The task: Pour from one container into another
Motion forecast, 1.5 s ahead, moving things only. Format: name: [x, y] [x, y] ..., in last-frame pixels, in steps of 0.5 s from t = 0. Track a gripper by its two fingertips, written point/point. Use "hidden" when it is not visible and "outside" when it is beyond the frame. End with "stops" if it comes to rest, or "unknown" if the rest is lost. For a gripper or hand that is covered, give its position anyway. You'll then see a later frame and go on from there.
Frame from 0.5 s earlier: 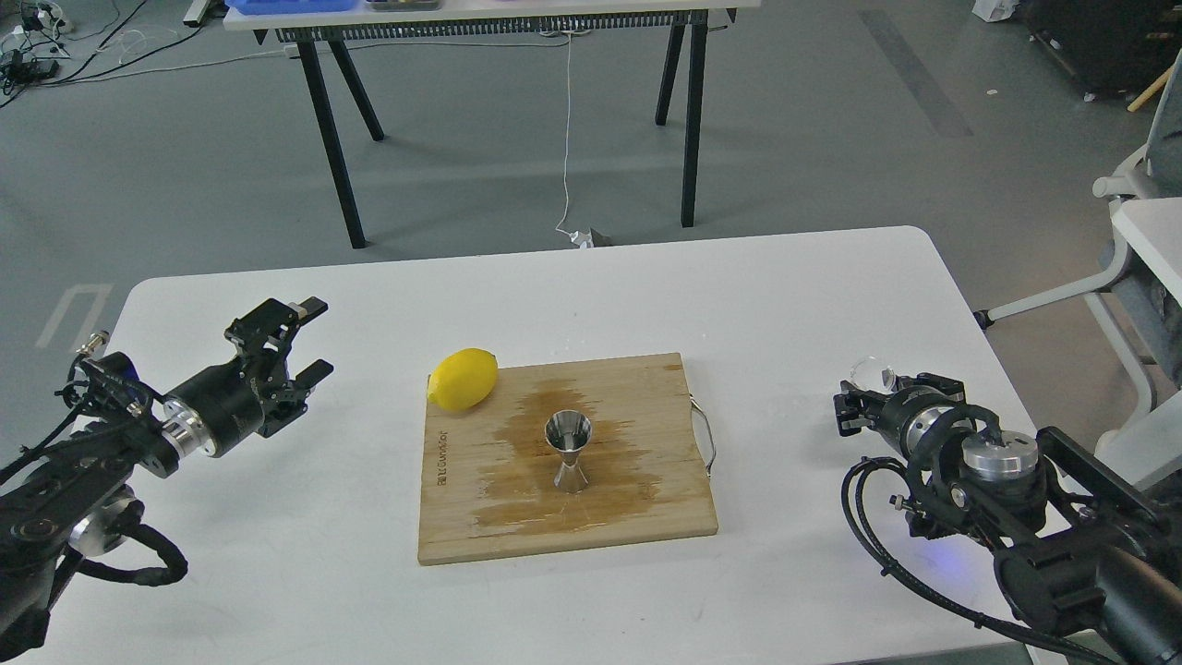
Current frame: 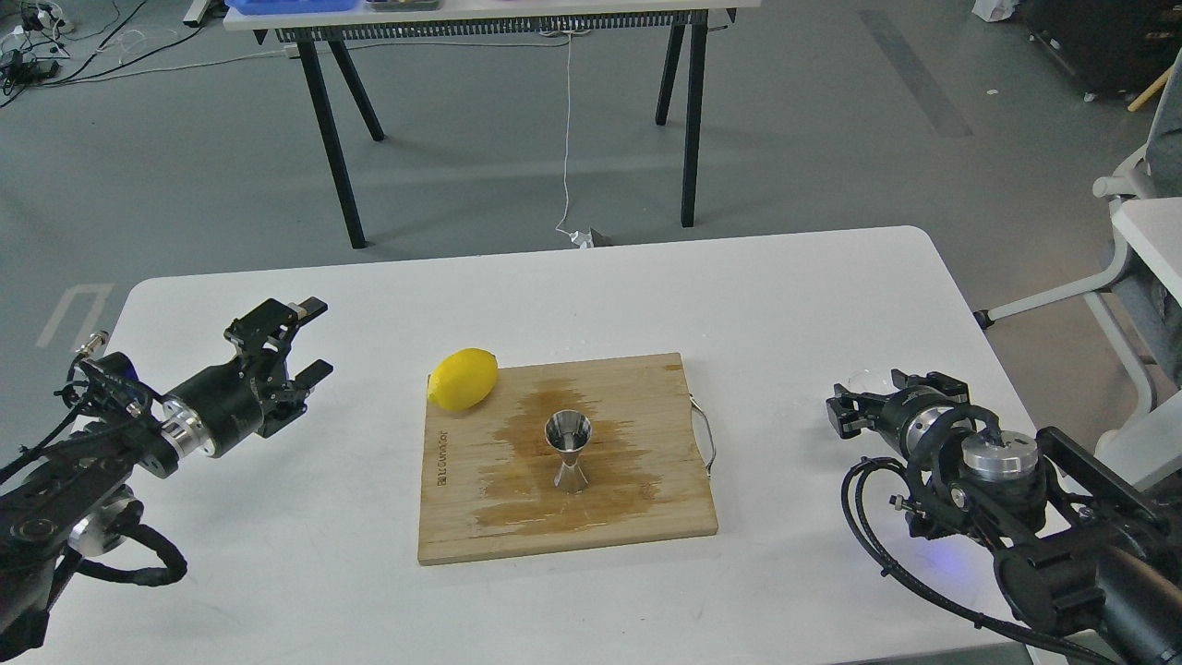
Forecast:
robot's left gripper: [319, 307]/[321, 364] [319, 307]/[321, 364] [314, 274]/[318, 331] [222, 139]/[248, 207]
robot's right gripper: [892, 365]/[834, 379] [898, 356]/[829, 372] [898, 263]/[826, 297] [922, 105]/[850, 172]

